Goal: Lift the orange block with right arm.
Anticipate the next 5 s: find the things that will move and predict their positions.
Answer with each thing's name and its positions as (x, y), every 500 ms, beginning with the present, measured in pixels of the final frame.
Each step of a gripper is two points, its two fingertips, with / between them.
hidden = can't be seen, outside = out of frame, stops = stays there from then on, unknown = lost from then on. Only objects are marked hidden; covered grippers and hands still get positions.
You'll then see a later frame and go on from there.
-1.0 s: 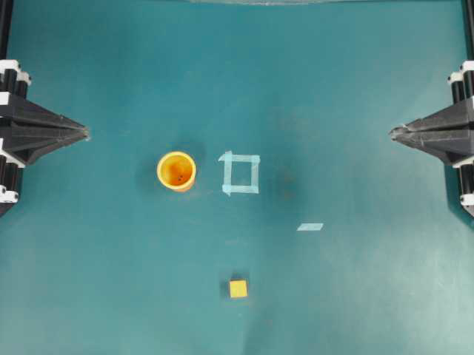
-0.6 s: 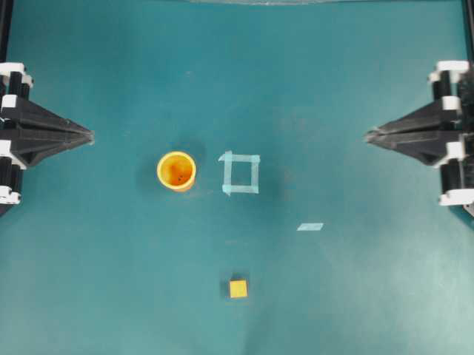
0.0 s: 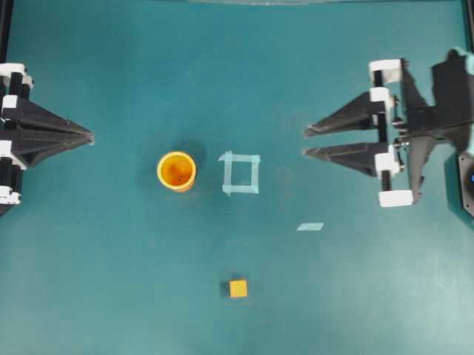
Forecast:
robot's right gripper: (311, 167)/(309, 121) (282, 212)/(275, 151) (260, 239)/(251, 181) (251, 296)/(243, 242) (249, 312)/(240, 261) (249, 314)/(241, 267) (246, 313)/(237, 268) (244, 307)/(238, 273) (239, 310)/(232, 273) (231, 313)/(223, 274) (233, 313)/(225, 271)

